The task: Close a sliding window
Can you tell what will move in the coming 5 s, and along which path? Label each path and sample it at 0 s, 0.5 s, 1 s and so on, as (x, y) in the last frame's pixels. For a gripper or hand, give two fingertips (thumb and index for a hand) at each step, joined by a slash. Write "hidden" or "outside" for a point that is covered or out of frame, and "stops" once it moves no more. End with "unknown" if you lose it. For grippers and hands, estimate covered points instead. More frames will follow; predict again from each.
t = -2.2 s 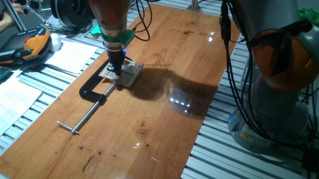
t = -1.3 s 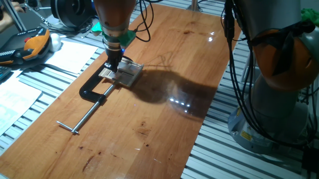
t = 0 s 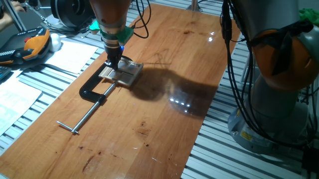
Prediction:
human hand: (24, 11)/(25, 7) (24, 11)/(25, 7) (24, 11)/(25, 7) (24, 11)/(25, 7) (24, 11)/(25, 7) (24, 11)/(25, 7) (25, 11)/(25, 6) (25, 11)/(25, 6) (25, 10)/(25, 6) (23, 7)/(24, 4) (19, 3)/(21, 1)
gripper: (114, 68)/(114, 68) (114, 68)/(114, 68) (114, 68)/(114, 68) (114, 68)/(114, 68) (114, 68)/(114, 68) (115, 67)/(115, 67) (116, 67)/(116, 67) (116, 68)/(116, 68) (115, 66)/(115, 66) (116, 62)/(116, 62) (117, 53)/(117, 53)

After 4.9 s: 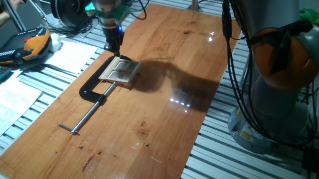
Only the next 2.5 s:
gripper: (116, 56)/(116, 56) (120, 49)/(120, 49) (123, 45)/(123, 45) (124, 45)/(124, 45) (126, 45)/(126, 45) (127, 46)/(127, 46)

